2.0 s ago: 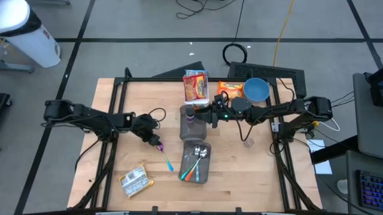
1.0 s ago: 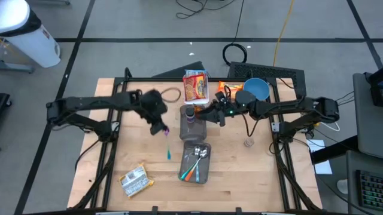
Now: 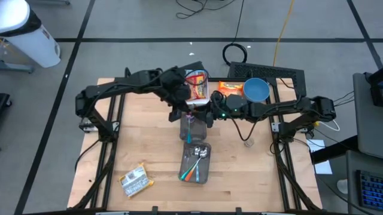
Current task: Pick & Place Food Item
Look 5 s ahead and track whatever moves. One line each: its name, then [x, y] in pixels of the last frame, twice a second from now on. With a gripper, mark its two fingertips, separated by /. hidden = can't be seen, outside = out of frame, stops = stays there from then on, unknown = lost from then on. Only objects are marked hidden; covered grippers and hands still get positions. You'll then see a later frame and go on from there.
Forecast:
purple spoon with teal handle: [189, 128] [193, 127] [195, 127] [197, 121] [200, 111] [207, 96] [206, 96] [206, 97] stops
robot's left gripper: [190, 110]/[190, 111] [192, 110]/[192, 110] [194, 109]/[194, 110] [193, 103]/[192, 107] [172, 85]/[173, 91] [188, 89]/[187, 94] [202, 94]/[202, 98] [206, 93]/[206, 97] [206, 94]/[207, 98] [206, 96]/[206, 98] [206, 99]/[206, 99]
robot's right gripper: [191, 113]/[194, 109] [192, 113]/[193, 110] [193, 113]/[193, 112] [193, 112]/[193, 112] [201, 95]/[201, 95] [210, 83]/[210, 83] [209, 83]/[209, 83] [209, 84]/[209, 84] [207, 84]/[207, 84] stops

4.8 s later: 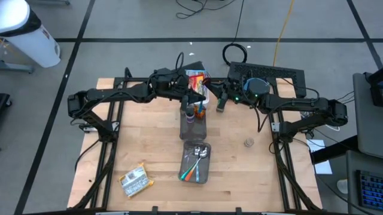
purple spoon with teal handle: [203, 97] [202, 97] [195, 115] [191, 143] [200, 167] [198, 166] [196, 164] [194, 164] stops
robot's left gripper: [206, 98]/[206, 98] [205, 100]/[205, 100] [193, 108]/[193, 108] [195, 142]/[195, 142] [203, 169]/[203, 169] [197, 169]/[197, 169] [196, 162]/[196, 162] [196, 164]/[196, 165] [197, 163]/[198, 163] stops
robot's right gripper: [205, 84]/[205, 84] [207, 84]/[208, 81] [225, 81]/[226, 76] [231, 106]/[230, 102] [233, 120]/[230, 117] stops

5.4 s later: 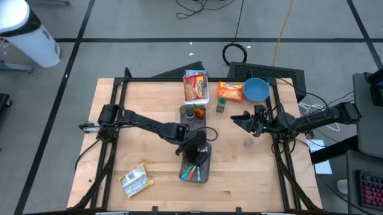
robot's left gripper: [197, 166]/[200, 167] [207, 144]/[208, 146] [179, 112]/[181, 115] [173, 119]/[176, 122] [161, 148]/[162, 151] [151, 155]/[149, 158] [146, 164]/[142, 169] [145, 167]/[139, 174] [141, 166]/[137, 171] [146, 168]/[142, 173] [142, 168]/[138, 172]
robot's right gripper: [233, 121]/[231, 118] [232, 122]/[230, 119] [231, 123]/[229, 120] [229, 117]/[230, 115] [231, 107]/[232, 106] [229, 112]/[229, 110] [229, 120]/[228, 118] [230, 130]/[228, 127] [230, 128]/[229, 125] [230, 126]/[230, 123] [230, 124]/[230, 122]

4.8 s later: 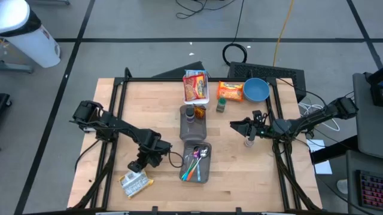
yellow and white noodle packet: [136, 181] [136, 181] [136, 179] [137, 172] [152, 157] [167, 142] [177, 138] [184, 143] [186, 145] [188, 142] [191, 139]
robot's left gripper: [142, 168]/[138, 173] [141, 169]/[139, 171] [141, 167]/[141, 168] [135, 161]/[135, 161] [146, 148]/[146, 148] [156, 140]/[156, 140] [169, 132]/[169, 132] [180, 137]/[180, 137] [183, 140]/[183, 140] [186, 137]/[186, 137] [188, 135]/[188, 135]
robot's right gripper: [230, 126]/[230, 123] [230, 124]/[230, 122] [230, 124]/[230, 122] [230, 124]/[230, 121] [231, 125]/[230, 122] [219, 124]/[220, 116] [203, 122]/[205, 114] [195, 128]/[196, 120] [194, 136]/[194, 128] stops

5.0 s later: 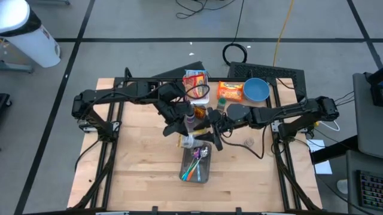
yellow and white noodle packet: [191, 139] [191, 140] [190, 137] [195, 124] [197, 105] [197, 97] [196, 89] [196, 88] [196, 90] [197, 94] [196, 95]
robot's left gripper: [188, 135]/[188, 135] [188, 135]/[188, 135] [193, 128]/[192, 130] [180, 112]/[178, 116] [164, 97]/[161, 104] [164, 107]/[161, 112] [175, 105]/[172, 110] [178, 98]/[176, 103] [179, 96]/[177, 101] stops
robot's right gripper: [195, 138]/[193, 130] [194, 135]/[194, 133] [193, 131]/[193, 131] [195, 120]/[195, 120] [201, 84]/[201, 84] [195, 74]/[195, 74] [197, 76]/[197, 76] [195, 80]/[195, 80] [194, 83]/[194, 83] [194, 86]/[194, 86] [195, 87]/[195, 87]

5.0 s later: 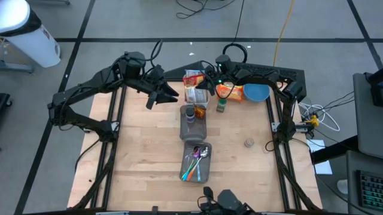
green-capped spice jar: [221, 105] [221, 105] [221, 105] [221, 105] [221, 105] [221, 105] [221, 105] [221, 105] [221, 105] [221, 105] [217, 93]
robot's left gripper: [179, 95]/[178, 100] [179, 95]/[178, 100] [179, 91]/[179, 96] [179, 82]/[180, 88] [173, 93]/[174, 99] [173, 97]/[173, 103] [172, 92]/[174, 98] [176, 87]/[177, 93] [177, 90]/[178, 94] [177, 90]/[178, 94] [175, 93]/[176, 98]
robot's right gripper: [195, 87]/[195, 87] [194, 85]/[194, 84] [195, 75]/[194, 72] [206, 58]/[206, 53] [217, 76]/[219, 72] [220, 104]/[222, 99] [223, 104]/[226, 98] [221, 105]/[224, 99] [218, 104]/[221, 98] [218, 103]/[221, 98] [214, 93]/[217, 87]

